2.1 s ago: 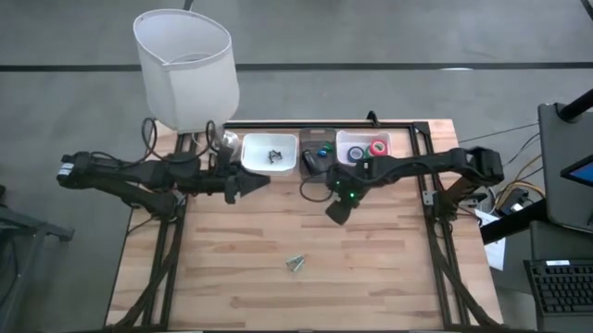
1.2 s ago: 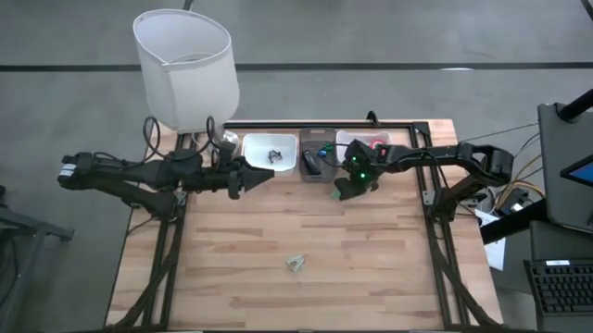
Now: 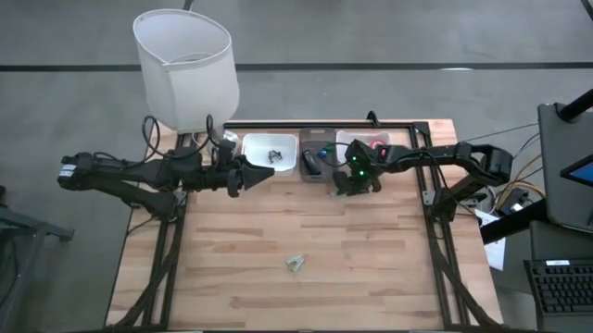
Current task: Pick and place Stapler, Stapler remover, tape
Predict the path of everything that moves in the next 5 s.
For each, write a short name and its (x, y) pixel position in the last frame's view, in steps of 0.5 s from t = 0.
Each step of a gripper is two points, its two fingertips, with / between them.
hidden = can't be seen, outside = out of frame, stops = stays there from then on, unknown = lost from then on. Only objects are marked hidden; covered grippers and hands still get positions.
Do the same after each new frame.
teal staple remover: (337, 194) (337, 194) (337, 194) (337, 194) (332, 194) (312, 187) (281, 166) (272, 157) (274, 158) hidden hidden
robot's right gripper: (337, 194)/(346, 195) (336, 196)/(343, 197) (334, 196)/(339, 197) (335, 195)/(337, 196) (335, 203)/(335, 203) (312, 195)/(312, 195) (277, 166)/(277, 166) (272, 158)/(272, 158) (279, 159)/(279, 159) (276, 170)/(280, 167) (293, 228)/(293, 221)

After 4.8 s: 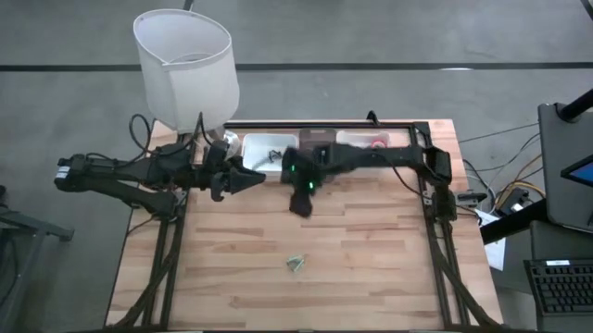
pale green and metal staple remover: (296, 264) (296, 264) (296, 264) (296, 264) (295, 264) (293, 265) (290, 266) (282, 257) (273, 216) (268, 167) (274, 161)
robot's right gripper: (290, 207)/(292, 200) (286, 247)/(286, 241) (288, 259)/(287, 251) (290, 261)/(289, 253) (289, 264)/(288, 257) (287, 263)/(287, 258) (289, 262)/(289, 261) (280, 258)/(280, 257) (270, 215)/(271, 215) (269, 163)/(270, 163) (284, 155)/(284, 155)

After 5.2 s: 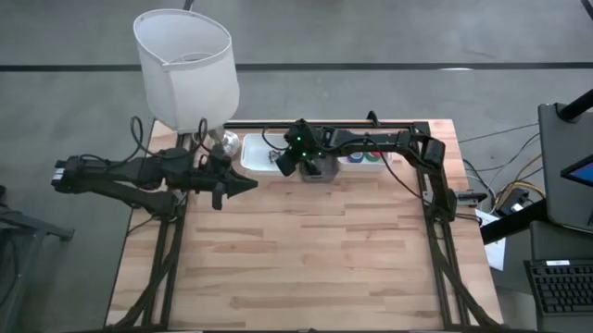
robot's left gripper: (257, 183)/(257, 183) (256, 185)/(256, 185) (254, 181)/(254, 182) (255, 184)/(255, 186) (240, 184)/(240, 185) (231, 184)/(231, 185) stops
robot's right gripper: (282, 156)/(283, 156) (279, 158)/(281, 155) (304, 175)/(304, 175) (338, 188)/(338, 188) (361, 197)/(361, 197) (369, 201)/(369, 201) stops

